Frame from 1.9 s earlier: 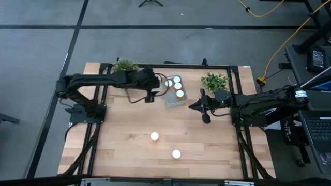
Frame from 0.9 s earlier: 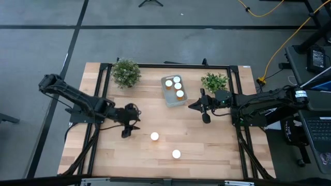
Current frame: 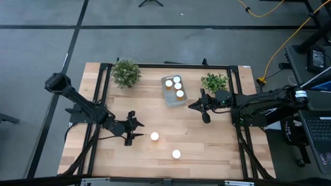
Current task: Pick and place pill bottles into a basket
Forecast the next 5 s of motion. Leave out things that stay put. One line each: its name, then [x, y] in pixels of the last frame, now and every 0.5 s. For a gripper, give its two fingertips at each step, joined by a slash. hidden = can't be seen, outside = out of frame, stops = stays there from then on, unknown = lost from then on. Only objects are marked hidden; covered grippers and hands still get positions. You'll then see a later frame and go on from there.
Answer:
robot's left gripper: [145, 126]/[144, 134] [145, 127]/[144, 134] [145, 126]/[144, 136] [148, 127]/[147, 137] [151, 131]/[150, 141] [153, 130]/[152, 140] [155, 133]/[154, 143] stops

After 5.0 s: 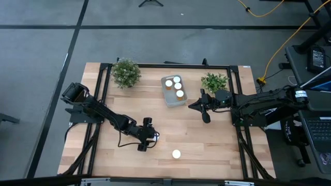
orange pill bottle with white cap: [155, 137] [155, 137] [154, 124] [158, 108] [161, 94] [169, 88] stops
robot's left gripper: [156, 133]/[155, 141] [156, 133]/[154, 141] [156, 120]/[155, 127] [157, 101]/[158, 108] [160, 90]/[161, 97] [169, 85]/[170, 91] [170, 87]/[171, 93] [170, 88]/[171, 94] [169, 87]/[170, 93] stops

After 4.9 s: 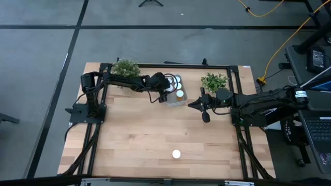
robot's left gripper: [169, 85]/[170, 92] [169, 85]/[170, 92] [169, 85]/[170, 92] [169, 84]/[171, 91] [170, 83]/[171, 91] [157, 86]/[157, 94] [147, 102]/[147, 107] [146, 114]/[146, 114] [145, 123]/[145, 123] [143, 128]/[143, 128] [142, 129]/[142, 129]
robot's right gripper: [188, 106]/[188, 106] [188, 106]/[188, 106] [188, 106]/[188, 106] [188, 106]/[188, 106] [188, 106]/[188, 106] [188, 106]/[188, 106] [188, 107]/[188, 106] [189, 109]/[189, 109] [193, 125]/[193, 124] [195, 145]/[195, 145] [193, 157]/[193, 157]

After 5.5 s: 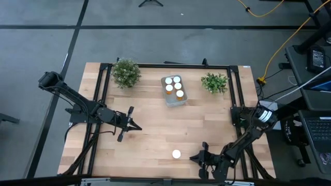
orange pill bottle with white cap: [176, 154] [176, 154] [176, 154] [176, 154] [176, 154] [176, 154] [176, 154] [176, 154] [176, 155] [174, 150] [169, 140]
robot's left gripper: [142, 129]/[142, 130] [142, 129]/[142, 129] [142, 129]/[142, 129] [142, 129]/[142, 129] [142, 129]/[142, 129] [142, 129]/[142, 129] [142, 129]/[142, 129] [142, 129]/[142, 129] [142, 129]/[142, 129] [142, 127]/[142, 128] [145, 119]/[143, 128]
robot's right gripper: [190, 159]/[190, 158] [188, 163]/[189, 154] [184, 159]/[186, 148] [181, 159]/[183, 149] [175, 160]/[177, 149] [175, 159]/[176, 150] [175, 159]/[176, 151] [175, 158]/[176, 152] [175, 161]/[175, 154] [172, 156]/[172, 149] [168, 145]/[169, 138]

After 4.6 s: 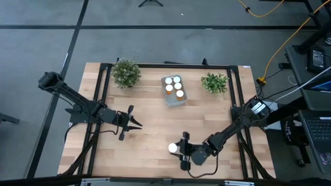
orange pill bottle with white cap: [173, 148] [168, 138] [165, 129] [163, 120] [162, 116] stops
robot's left gripper: [143, 126]/[142, 128] [145, 118]/[143, 127] [146, 115]/[145, 124] [153, 111]/[152, 121] [156, 109]/[156, 118] [161, 109]/[160, 119] [161, 109]/[160, 119] [163, 112]/[162, 121] stops
robot's right gripper: [171, 154]/[171, 147] [167, 145]/[167, 138] [163, 136]/[164, 129] [162, 124]/[162, 117] stops

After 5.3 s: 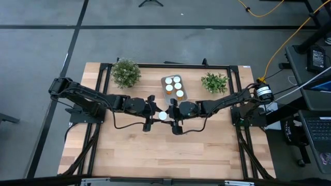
orange pill bottle with white cap: [163, 116] [160, 116] [163, 108] [166, 99] [169, 95] [172, 93] [172, 94] stops
robot's left gripper: [164, 113]/[163, 120] [162, 112]/[161, 120] [161, 104]/[161, 111] [165, 98]/[165, 105] [171, 90]/[171, 96] [173, 89]/[173, 95] [173, 91]/[173, 97] [172, 92]/[173, 97] stops
robot's right gripper: [162, 122]/[161, 115] [167, 119]/[167, 109] [174, 118]/[174, 117] [180, 126]/[180, 126] stops

